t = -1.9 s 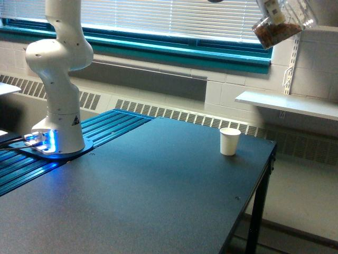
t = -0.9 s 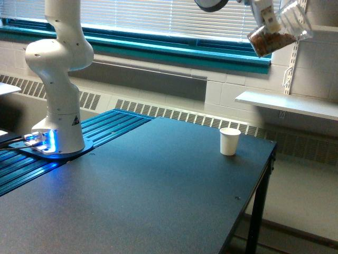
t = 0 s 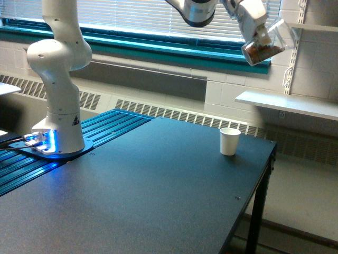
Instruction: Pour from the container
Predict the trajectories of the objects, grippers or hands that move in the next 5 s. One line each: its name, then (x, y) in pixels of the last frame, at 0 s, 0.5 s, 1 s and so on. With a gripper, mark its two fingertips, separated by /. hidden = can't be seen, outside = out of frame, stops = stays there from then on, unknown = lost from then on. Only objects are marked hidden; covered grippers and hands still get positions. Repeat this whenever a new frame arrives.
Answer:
clear plastic container: (269, 42) (257, 53) (245, 65) (232, 72) (220, 84) (215, 93) (211, 99) (208, 104) (208, 109) (210, 112) (211, 115)
brown snack pieces: (260, 53) (249, 64) (237, 75) (226, 82) (214, 92) (208, 100) (204, 106) (201, 111) (201, 115) (203, 118) (205, 120)
gripper: (267, 48)/(267, 49) (256, 58)/(255, 59) (243, 70)/(243, 70) (231, 78)/(230, 78) (219, 89)/(218, 89) (213, 98)/(212, 98) (209, 103)/(209, 102) (206, 107)/(206, 107) (205, 112)/(204, 112) (209, 113)/(209, 113) (209, 117)/(208, 117)

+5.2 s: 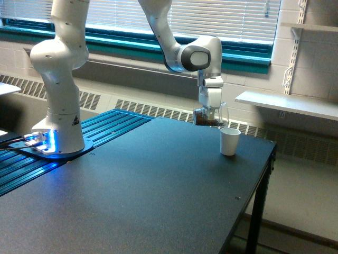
brown snack pieces: (205, 121) (207, 123) (208, 124) (209, 124) (210, 124) (211, 125) stops

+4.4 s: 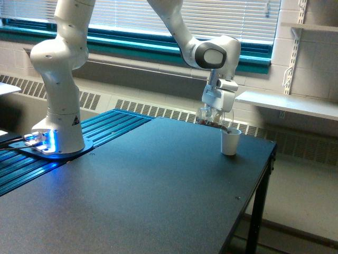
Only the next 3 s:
clear plastic container: (215, 118) (215, 118) (214, 117) (214, 117) (213, 116) (214, 115) (217, 111)
gripper: (212, 119)/(212, 119) (215, 117)/(214, 117) (212, 118)/(211, 117) (211, 118)/(210, 118) (211, 117)/(210, 116) (211, 116)/(210, 115) (214, 112)/(213, 111)

